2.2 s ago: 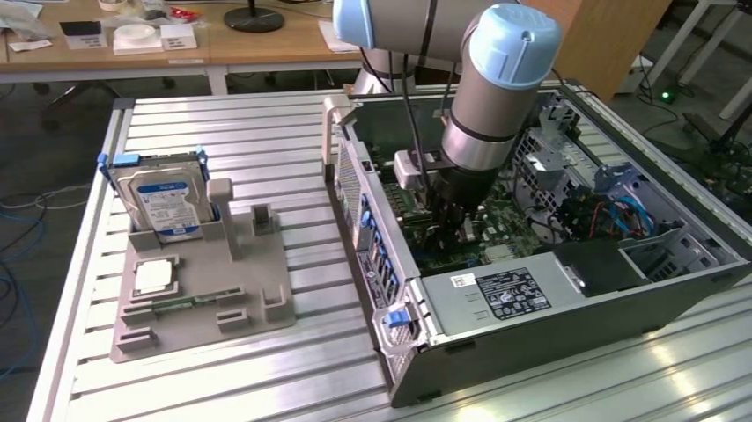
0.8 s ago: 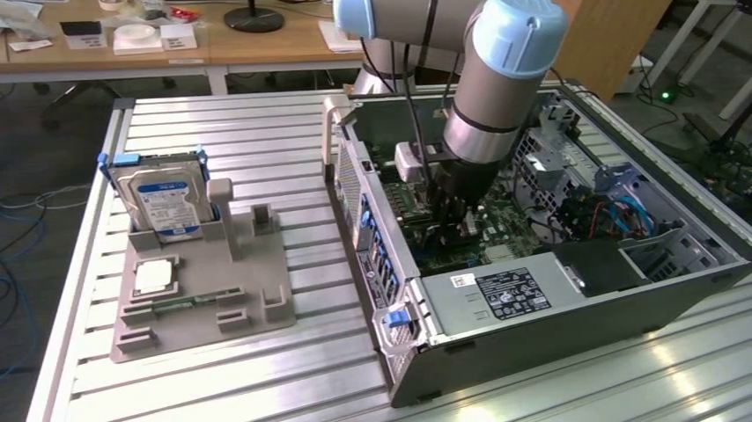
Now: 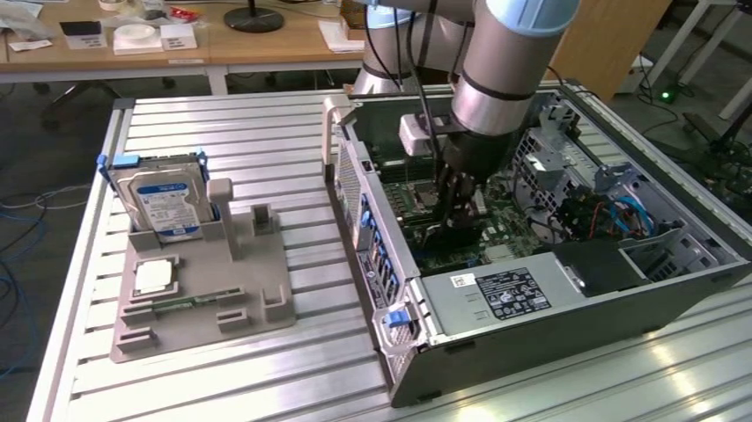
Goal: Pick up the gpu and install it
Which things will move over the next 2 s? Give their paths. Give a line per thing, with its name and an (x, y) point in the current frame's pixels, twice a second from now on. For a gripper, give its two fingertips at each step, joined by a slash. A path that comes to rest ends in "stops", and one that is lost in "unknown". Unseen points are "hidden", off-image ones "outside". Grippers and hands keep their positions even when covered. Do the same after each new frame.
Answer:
gripper: (439, 219)/(445, 232) (442, 210)/(448, 224) (443, 214)/(446, 220) stops

